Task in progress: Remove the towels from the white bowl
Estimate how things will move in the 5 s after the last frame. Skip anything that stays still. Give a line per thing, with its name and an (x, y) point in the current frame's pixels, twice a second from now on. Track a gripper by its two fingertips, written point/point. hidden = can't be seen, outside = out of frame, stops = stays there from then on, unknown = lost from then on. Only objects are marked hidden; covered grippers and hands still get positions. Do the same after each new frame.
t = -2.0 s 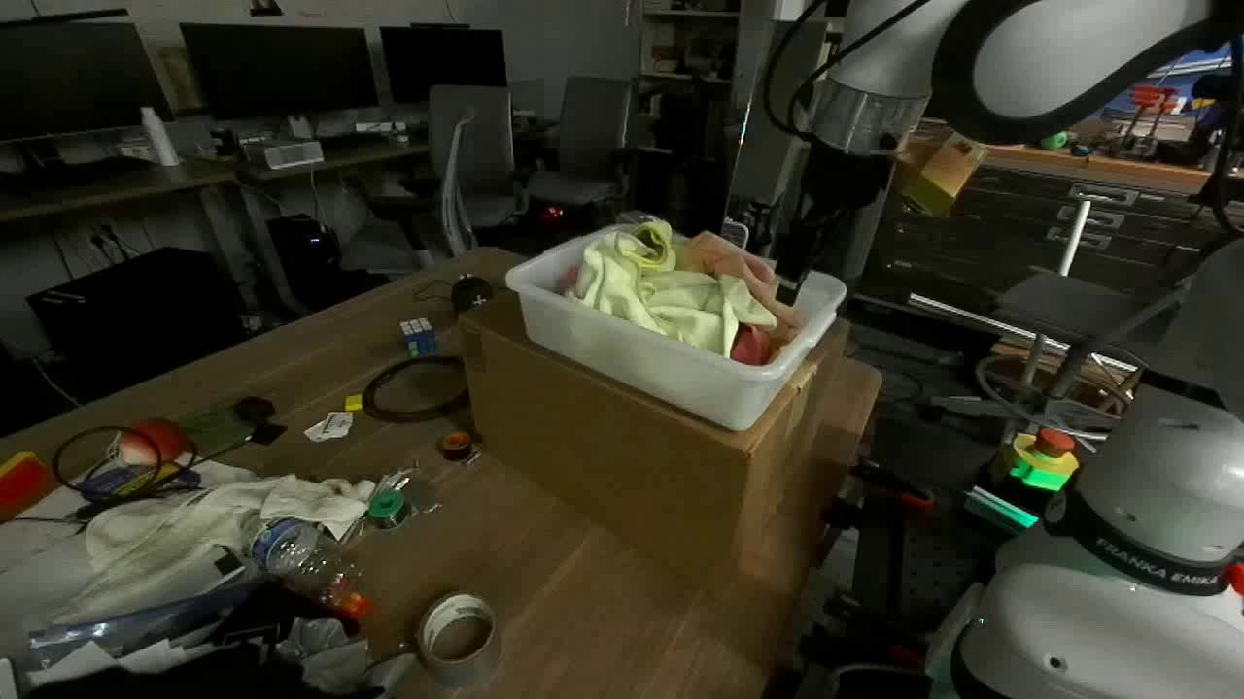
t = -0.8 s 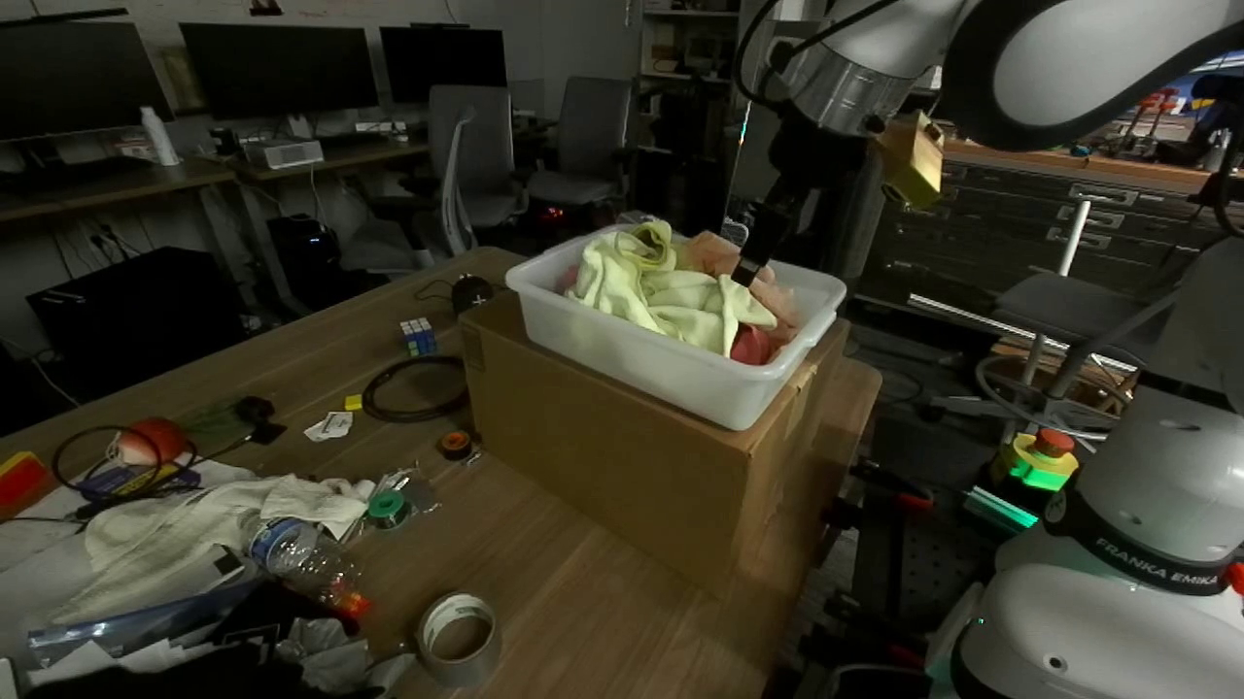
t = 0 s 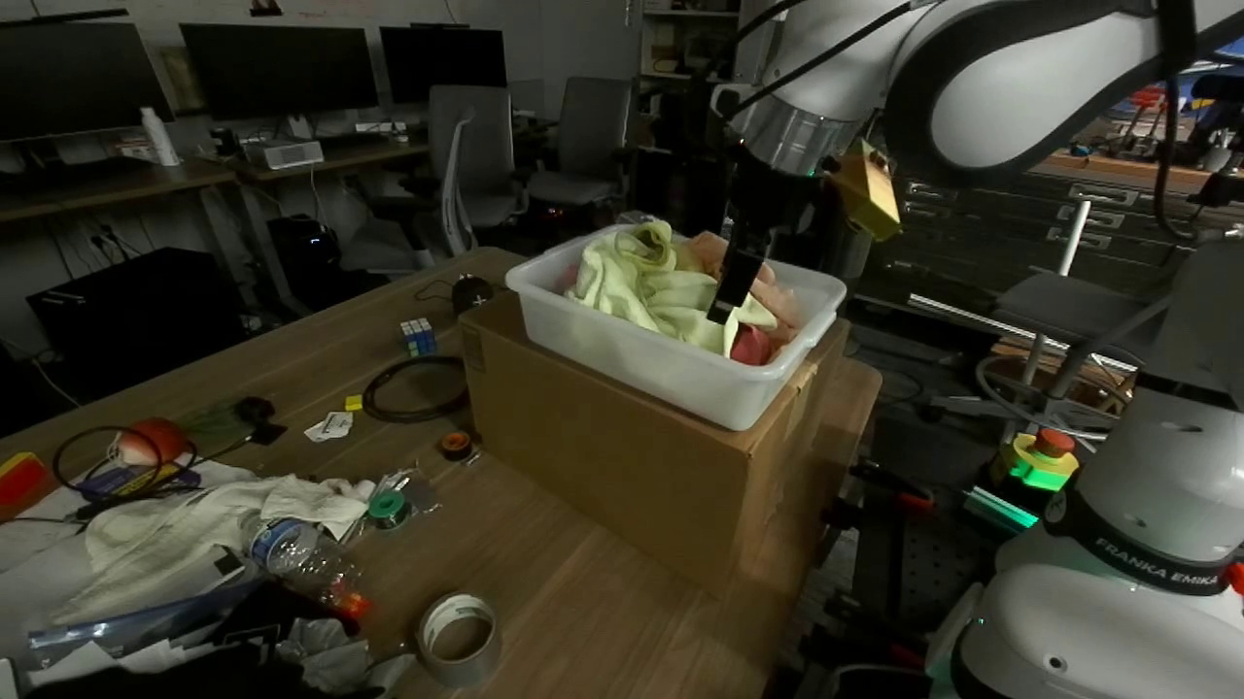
pale green towel: (671, 291) (671, 291) (667, 293) (668, 291) (674, 282) (693, 231) (765, 181) (845, 162) (804, 181) (741, 193) (696, 204)
gripper: (725, 273)/(714, 318) (723, 301)/(714, 345) (715, 323)/(711, 341) (714, 322)/(713, 324) (712, 262)/(711, 264) (727, 147)/(724, 148) (818, 12)/(815, 12) outside outside outside outside

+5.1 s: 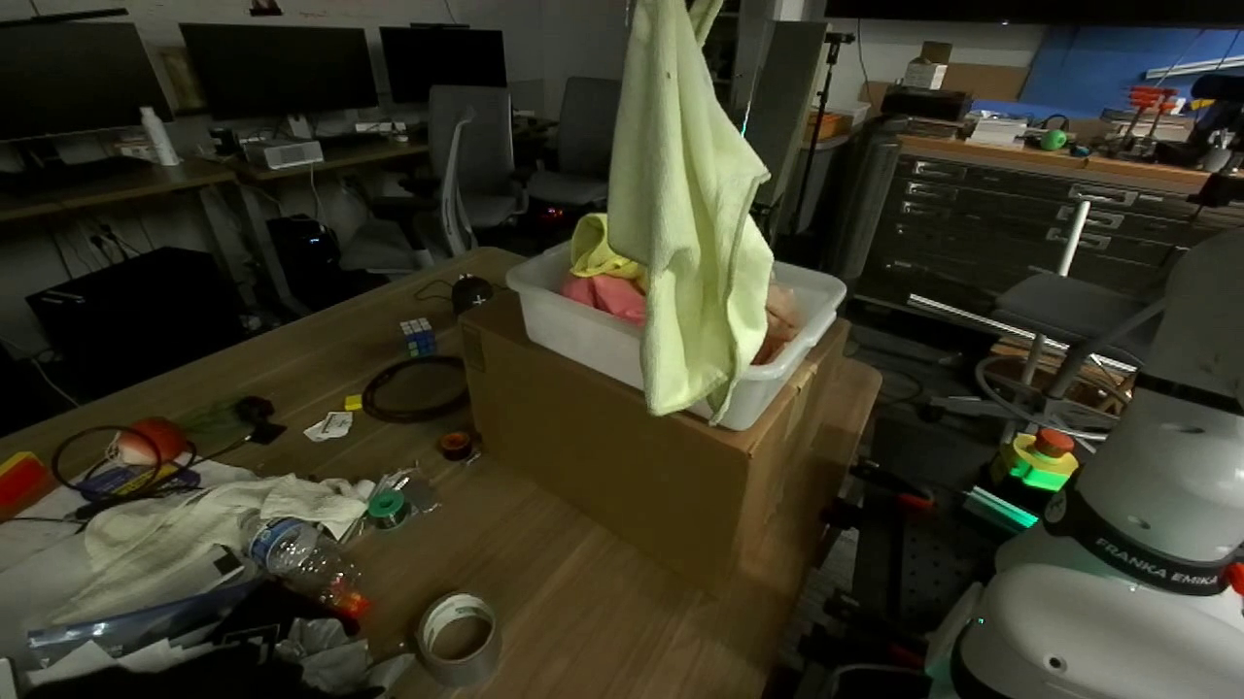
pale green towel: (686, 208) (668, 255) (651, 303) (615, 342) (568, 374) (521, 407) (520, 536) (532, 689) (533, 697) stops
gripper: (670, 0)/(669, 3) (641, 60)/(642, 64) (620, 108)/(623, 114) (586, 154)/(590, 162) (566, 134)/(570, 139) (524, 152)/(529, 154) (498, 121)/(530, 128) (455, 63)/(508, 110) (570, 101)/(581, 149) (666, 155)/(651, 201) (689, 185)/(664, 231)

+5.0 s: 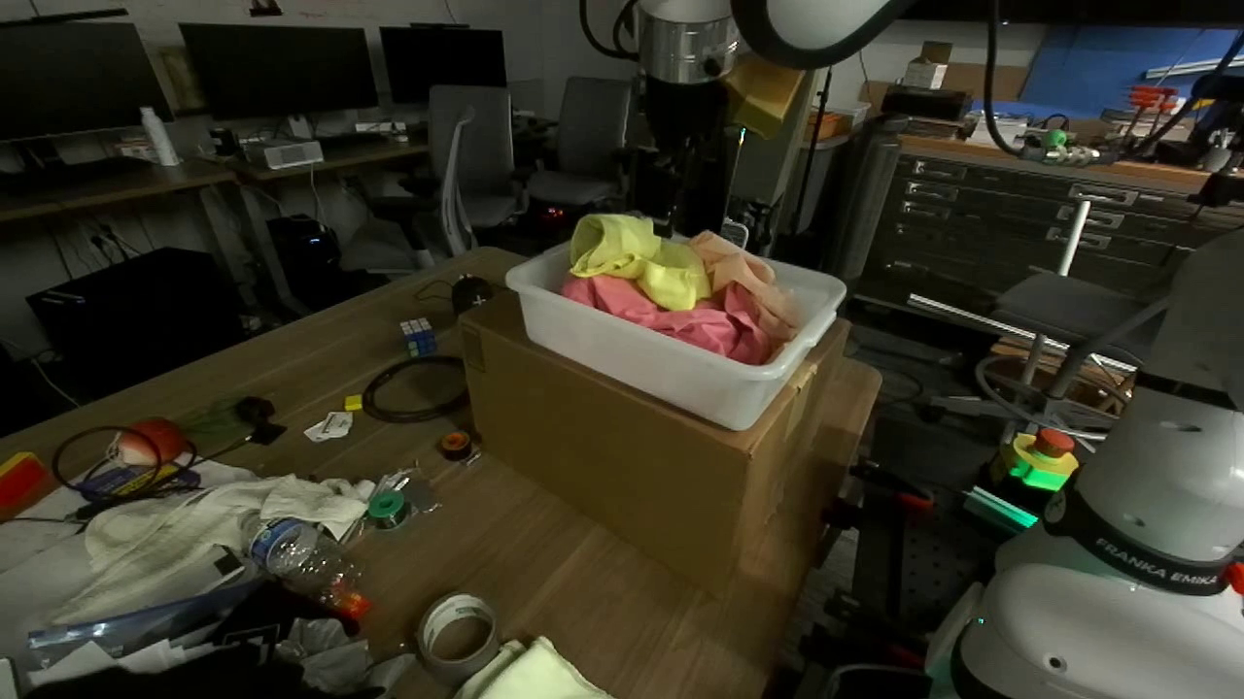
yellow towel: (640, 260) (640, 260) (640, 260) (635, 265) (634, 268) (633, 262) (629, 233) (628, 149) (620, 131) (590, 212) (576, 302)
gripper: (689, 185)/(664, 231) (662, 195)/(648, 242) (642, 224)/(636, 270) (630, 240)/(625, 286) (631, 253)/(628, 281) (630, 266)/(629, 273) (626, 227)/(624, 233) (636, 124)/(632, 130) (624, 103)/(620, 110) (590, 186)/(591, 196) (562, 280)/(569, 291)

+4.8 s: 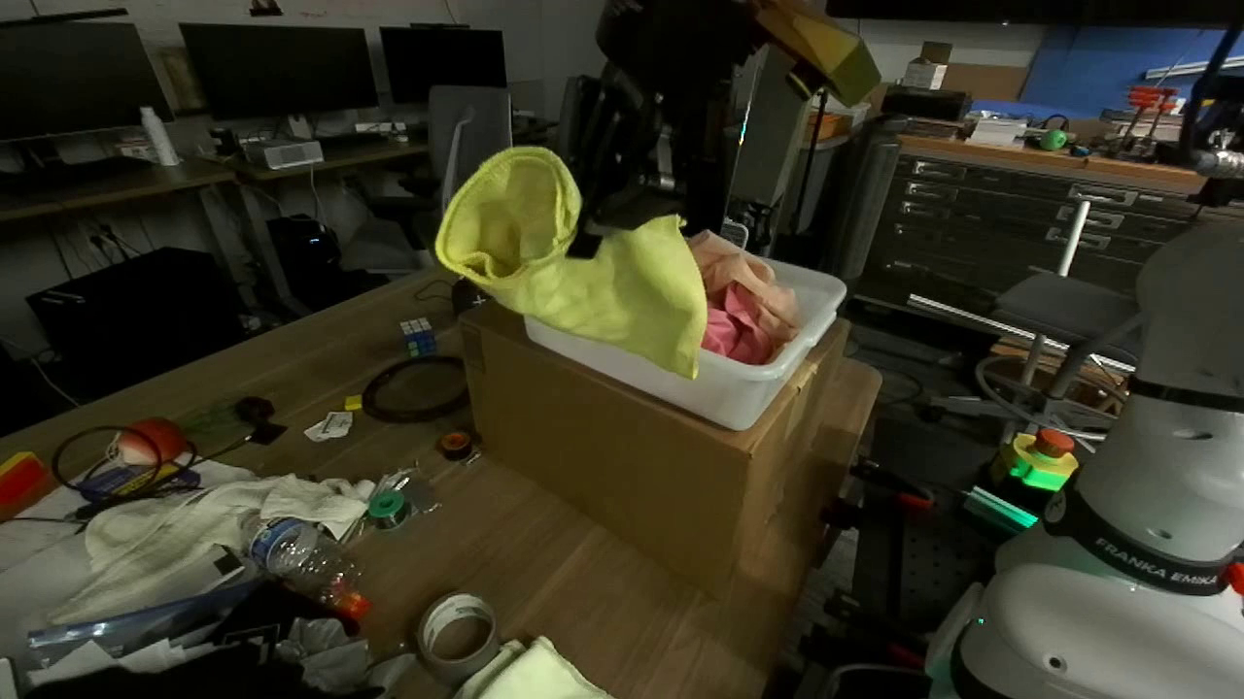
yellow towel: (575, 266) (578, 369) (591, 660) (609, 664) stops
gripper: (571, 239)/(576, 249) (574, 343)/(585, 352) (577, 351)/(633, 383) (566, 256)/(610, 309) (652, 242)/(661, 282) (706, 238)/(689, 272) (719, 243)/(688, 275) (691, 252)/(663, 280) (672, 279)/(646, 308) (659, 301)/(634, 330) (648, 312)/(637, 324)

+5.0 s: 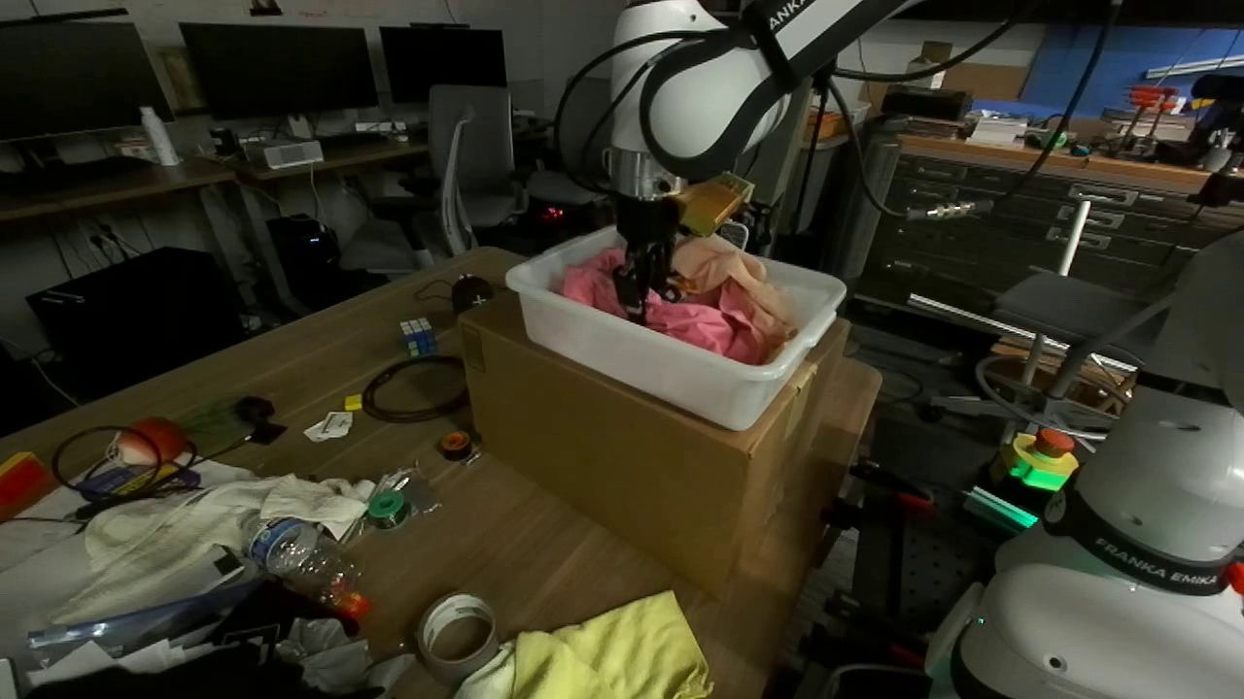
pink cloth: (665, 315) (647, 298) (635, 219) (622, 177) (604, 220) (586, 263) (576, 345) (592, 478) (641, 650) (643, 661) (644, 672)
peach printed cloth: (725, 299) (709, 299) (652, 266) (608, 263) (596, 323) (583, 383) (588, 486) (598, 593) (591, 635) stops
gripper: (648, 312)/(637, 324) (632, 285)/(630, 287) (628, 178)/(625, 179) (627, 90)/(622, 91) (606, 78)/(602, 79) (579, 173)/(576, 175) (575, 282)/(577, 285) (591, 359)/(598, 364) (549, 331)/(585, 352) (544, 227)/(571, 277) (669, 199)/(674, 253)

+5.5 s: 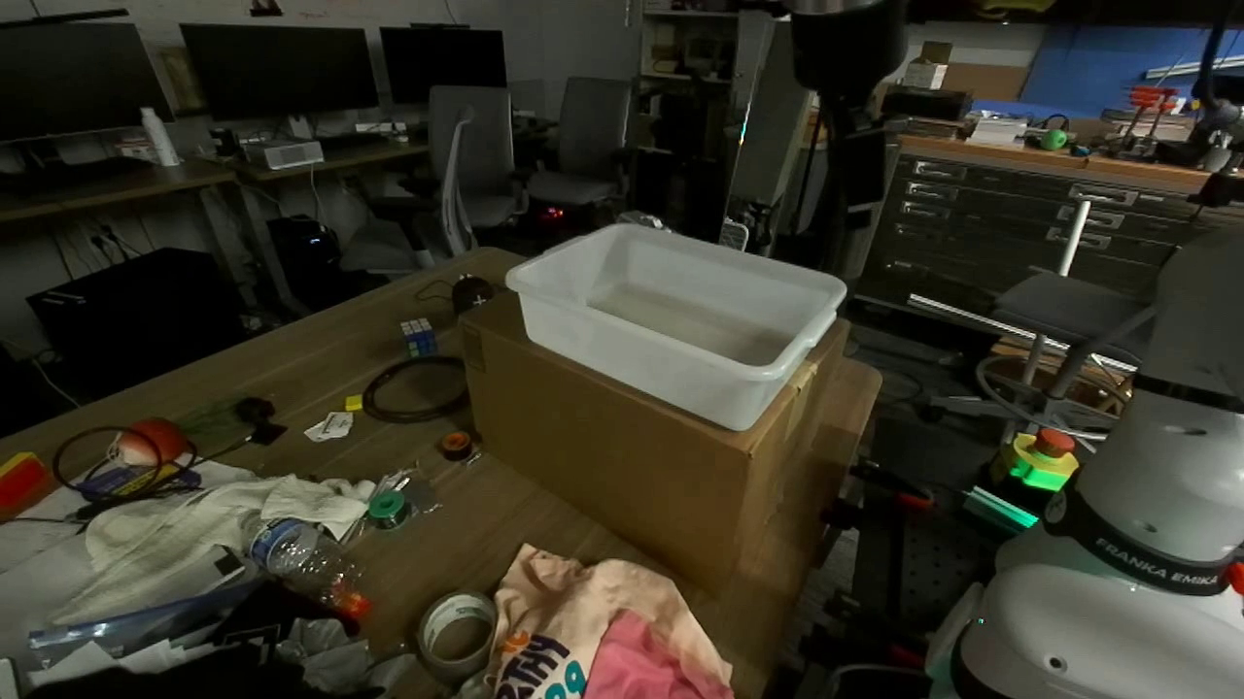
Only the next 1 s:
gripper: (840, 162)/(854, 222) (907, 149)/(928, 208) (902, 152)/(913, 209)

